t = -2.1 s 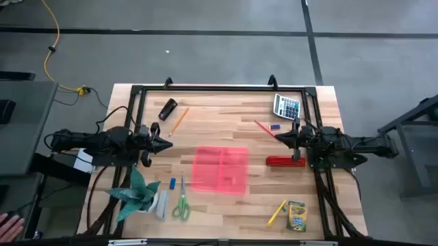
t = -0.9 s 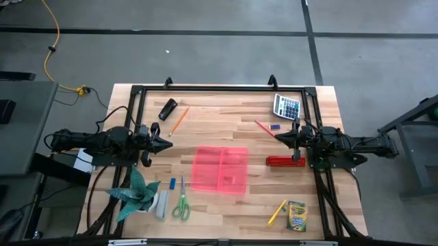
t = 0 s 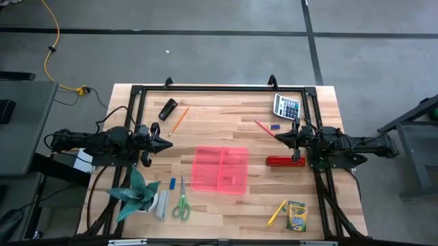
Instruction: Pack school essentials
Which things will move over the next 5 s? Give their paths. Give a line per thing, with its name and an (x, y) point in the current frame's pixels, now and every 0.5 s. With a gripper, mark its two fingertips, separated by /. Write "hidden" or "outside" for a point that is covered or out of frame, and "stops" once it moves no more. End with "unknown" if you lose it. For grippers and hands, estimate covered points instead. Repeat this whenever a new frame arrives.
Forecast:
robot's left gripper: (172, 146)/(172, 146) (172, 146)/(172, 146) (172, 146)/(172, 146) (172, 146)/(172, 146) (172, 146)/(172, 146) (172, 146)/(172, 146) (165, 135)/(165, 135) (170, 120)/(171, 121) (170, 125)/(176, 127) (171, 127)/(177, 129) (175, 130)/(175, 130)
robot's right gripper: (274, 137)/(274, 137) (274, 137)/(274, 137) (274, 137)/(274, 137) (274, 137)/(274, 137) (285, 121)/(285, 121) (283, 119)/(283, 117) (267, 122)/(268, 118) stops

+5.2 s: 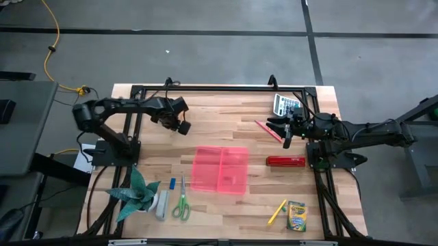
orange pencil: (179, 122) (197, 110) (199, 129) (213, 142) (226, 164) (226, 170) stops
robot's left gripper: (176, 128)/(176, 128) (196, 124)/(196, 124) (200, 139)/(200, 139) (209, 153)/(209, 153) (226, 179)/(226, 179) (222, 182)/(222, 182) (225, 177)/(225, 177) (224, 178)/(226, 178) (226, 168)/(230, 169) (207, 126)/(208, 132) (179, 129)/(177, 135)

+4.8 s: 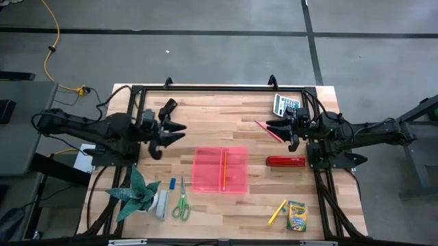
pink pencil: (268, 131) (268, 131) (268, 131) (268, 131) (269, 132) (269, 132) (260, 132) (243, 132) (240, 130) (236, 151) (232, 169)
robot's left gripper: (186, 127)/(185, 133) (177, 129)/(175, 135) (176, 123)/(176, 129) stops
robot's right gripper: (266, 127)/(266, 123) (266, 128)/(266, 123) (264, 126)/(264, 122) (271, 133)/(274, 130) (271, 138)/(274, 135) (272, 138)/(274, 136) (269, 141)/(269, 141) (241, 140)/(241, 140) (240, 138)/(240, 138) (235, 156)/(235, 156) (232, 177)/(232, 177)

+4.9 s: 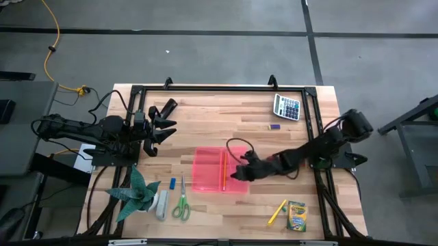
robot's right gripper: (232, 176)/(232, 176) (233, 177)/(233, 177) (231, 177)/(234, 177) (237, 161)/(242, 156) (254, 144)/(259, 136) (252, 142)/(254, 134) (251, 139)/(253, 130) (251, 143)/(252, 133) (272, 201)/(268, 192) (279, 216)/(273, 207) (277, 212)/(274, 206)

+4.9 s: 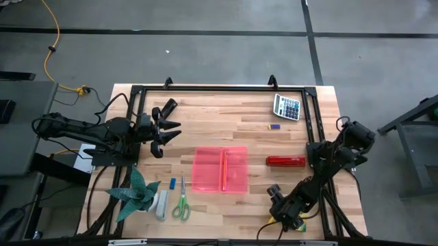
yellow pen: (276, 213) (274, 199) (262, 172) (246, 137) (241, 131) (239, 137) (234, 162) (239, 165) (229, 171) stops
robot's right gripper: (278, 214)/(273, 206) (274, 201)/(273, 200) (266, 177)/(266, 177) (243, 136)/(243, 136) (241, 132)/(241, 132) (236, 135)/(236, 135) (235, 162)/(235, 162) (239, 165)/(239, 165) (237, 165)/(243, 164) (254, 142)/(260, 134) (252, 143)/(255, 135)

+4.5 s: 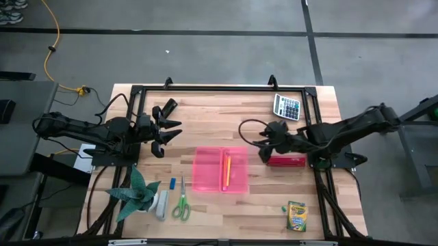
robot's right gripper: (254, 142)/(260, 134) (252, 143)/(255, 135) (252, 133)/(255, 123) (252, 133)/(254, 124) (255, 120)/(260, 115) (267, 126)/(274, 124) (264, 128)/(272, 126) (260, 132)/(267, 130) (261, 132)/(268, 131) (263, 132)/(269, 131) (265, 133)/(268, 132)

